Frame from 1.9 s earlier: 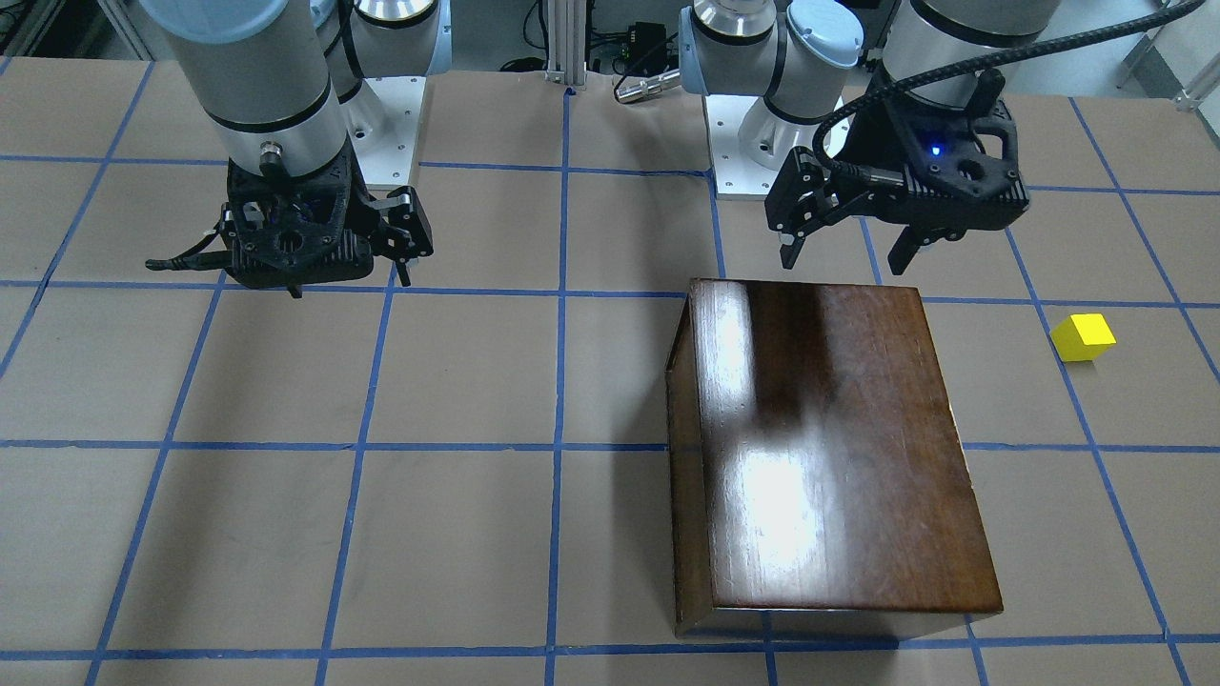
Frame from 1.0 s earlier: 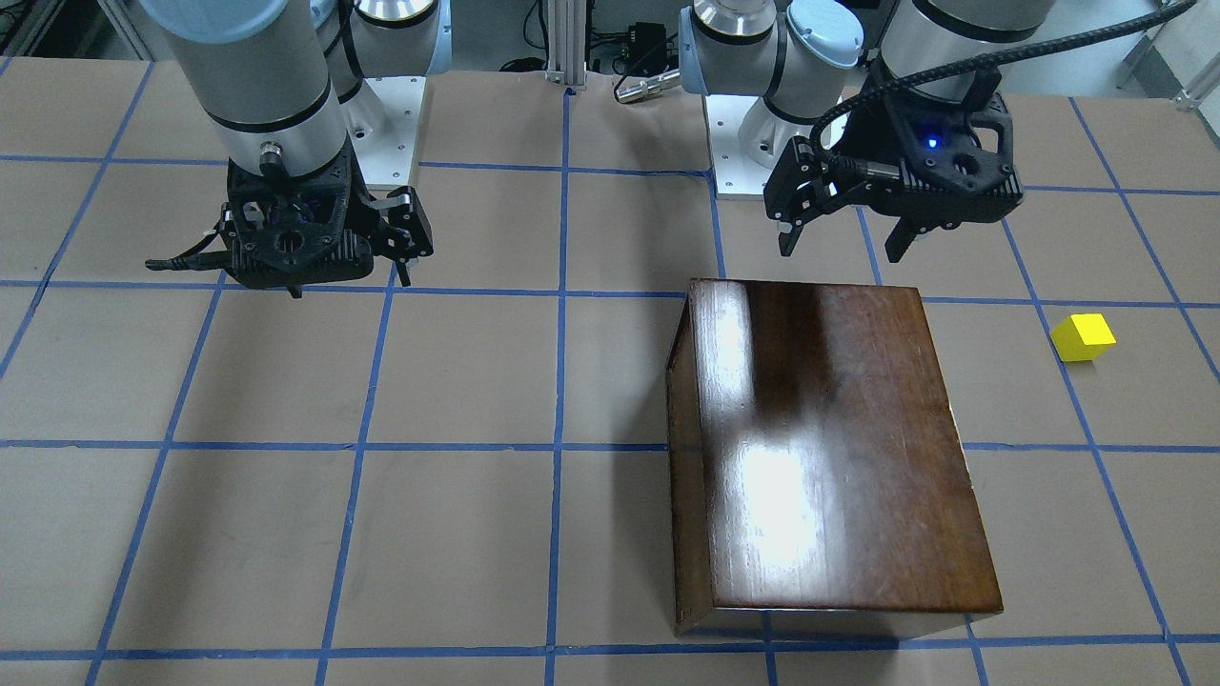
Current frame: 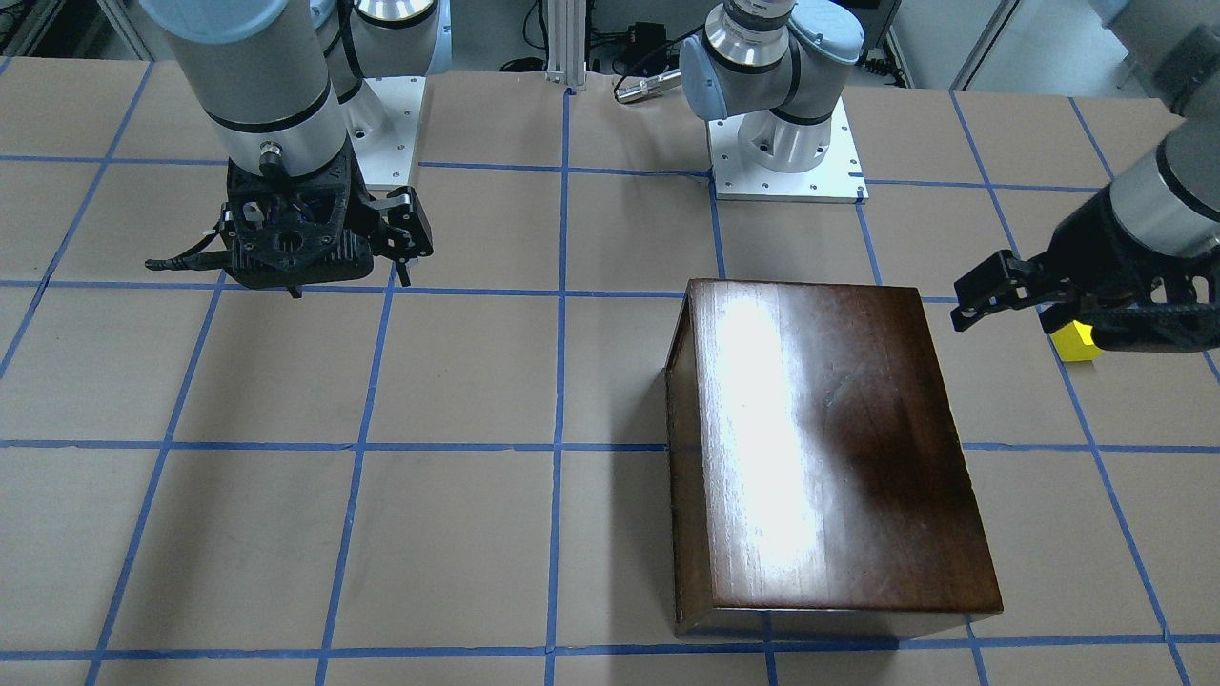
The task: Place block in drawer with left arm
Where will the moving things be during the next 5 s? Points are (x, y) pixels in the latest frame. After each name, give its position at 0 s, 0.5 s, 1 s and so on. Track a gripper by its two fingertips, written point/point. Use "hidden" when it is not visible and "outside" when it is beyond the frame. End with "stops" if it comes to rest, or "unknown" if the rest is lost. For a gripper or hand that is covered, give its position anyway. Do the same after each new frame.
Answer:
light wooden drawer with dark front: hidden hidden hidden hidden hidden hidden (888, 459) (915, 459) (946, 459) (969, 459) (978, 459)
robot's left gripper: (1037, 325)/(955, 322) (1098, 370)/(1023, 360) (1099, 391)/(1030, 380) (1042, 433)/(987, 418) (995, 452)/(948, 438) (984, 461)/(937, 448) (998, 467)/(952, 454) (1032, 460)/(988, 449) (1059, 451)/(1016, 441) (1077, 442)/(1034, 432) (1093, 435)/(1050, 426)

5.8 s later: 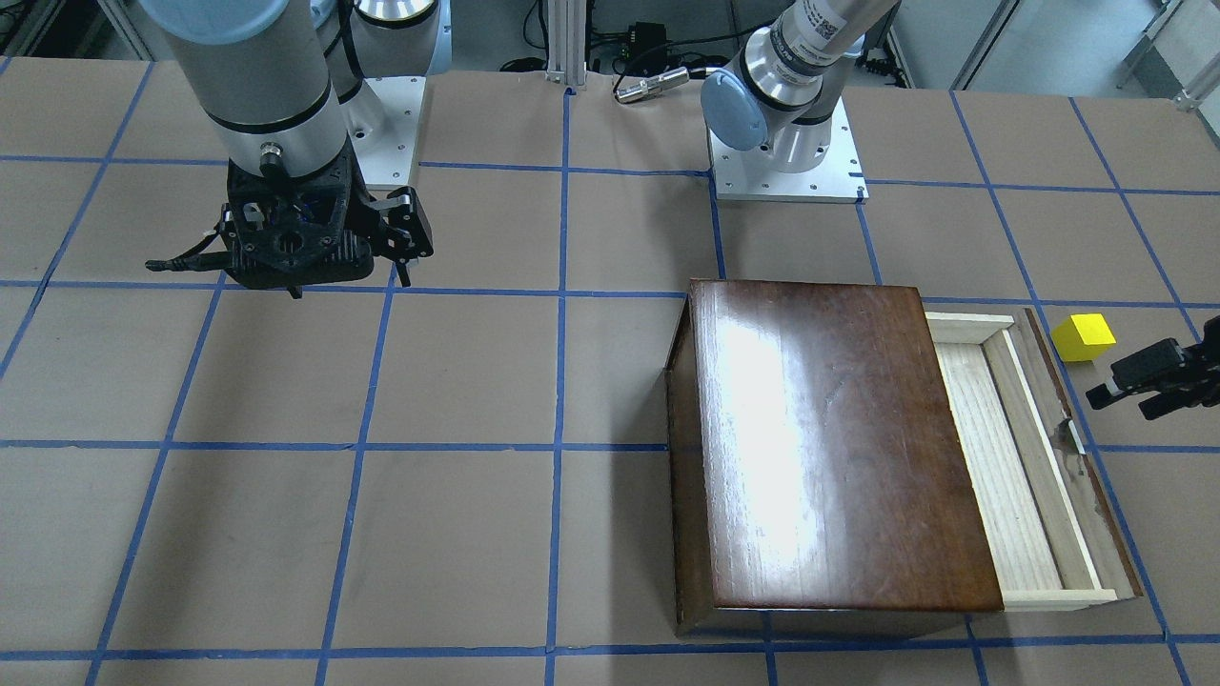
robot's left gripper: (1147, 393)/(1095, 381) (1174, 266)/(1110, 251) (1127, 235)/(1049, 223) (991, 252)/(901, 251) (884, 282)/(789, 284) (886, 286)/(789, 287) (892, 283)/(794, 283) (1012, 277)/(909, 269) (1177, 262)/(1075, 241) outside/(1138, 225) (1166, 309)/(1117, 252)

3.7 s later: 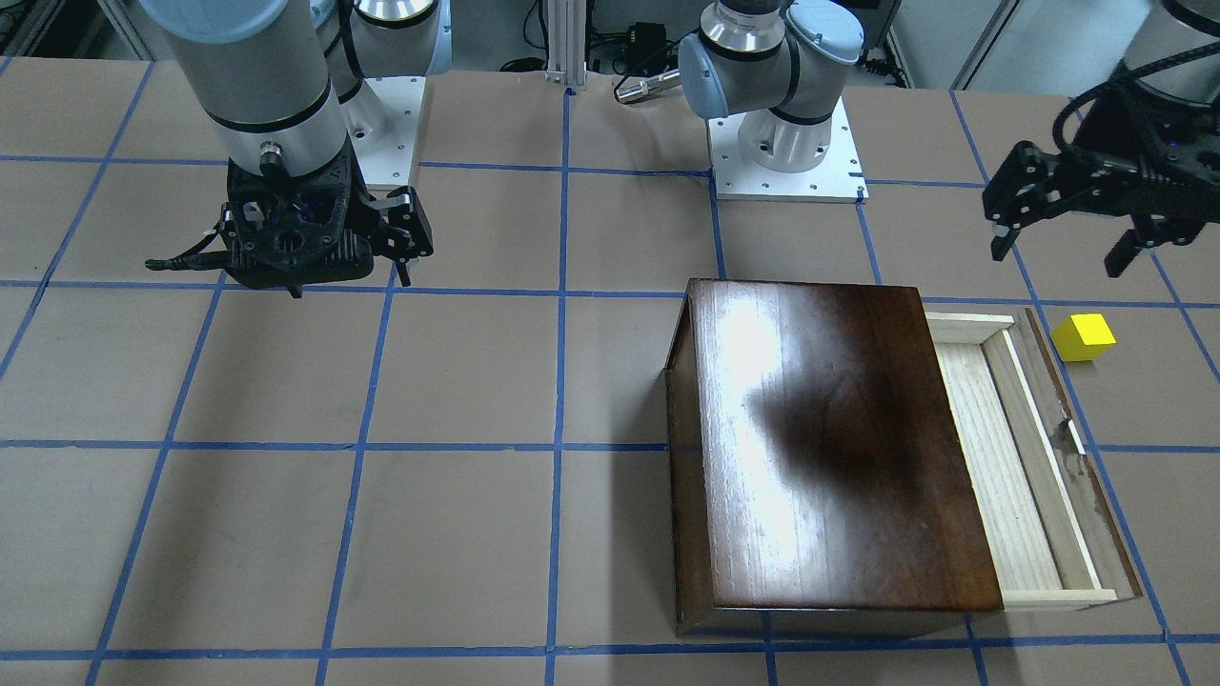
robot's left gripper: (1100, 271)/(995, 256) (1214, 260)/(1118, 230) (1195, 281)/(1128, 230) (1141, 331)/(1105, 273) (1109, 353)/(1087, 297) (1099, 350)/(1075, 297) (1085, 349)/(1061, 298) (1079, 359)/(1057, 309) (1078, 365)/(1055, 316) (1074, 362)/(1057, 325) (1073, 359)/(1059, 330)

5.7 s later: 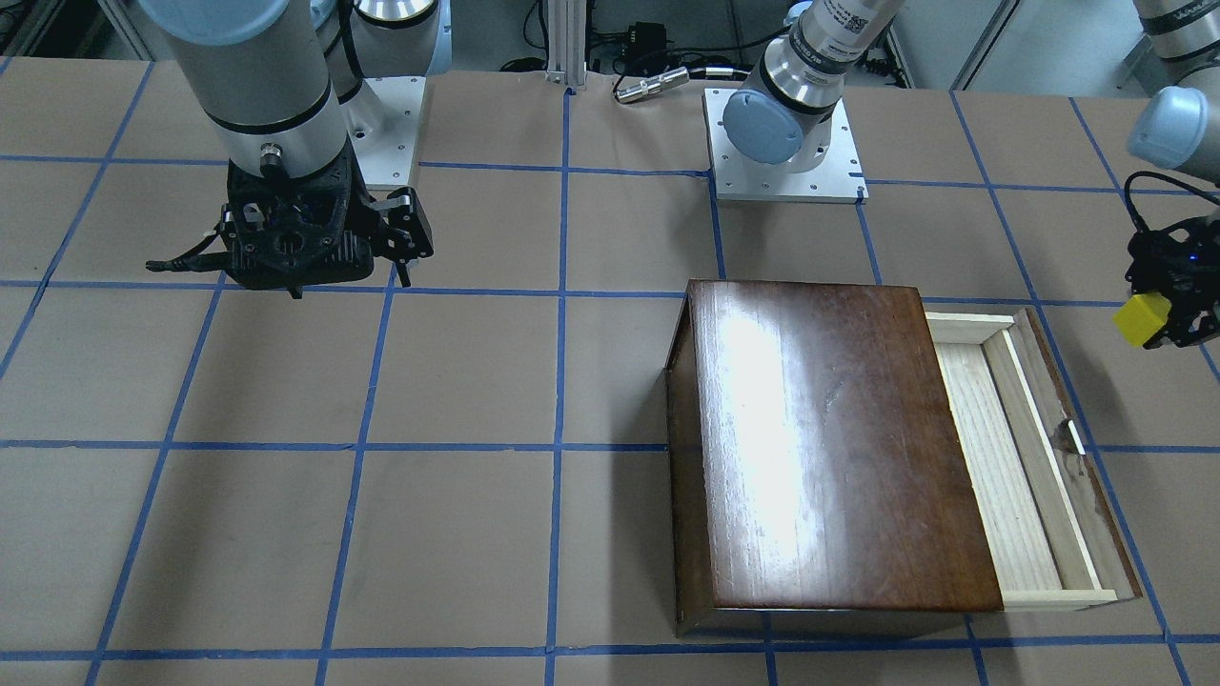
yellow block: (1142, 320) (1117, 352) (1093, 384) (1044, 407) (982, 420) stops
robot's left gripper: (1143, 348)/(1121, 317) outside/(1193, 324) (1149, 416)/(1122, 373) (1039, 445)/(1022, 401) (980, 450)/(968, 408) (991, 455)/(970, 385) (1011, 366)/(980, 292) (1026, 265)/(971, 198) (1027, 240)/(939, 196) (938, 250)/(843, 224) (864, 234)/(771, 229)

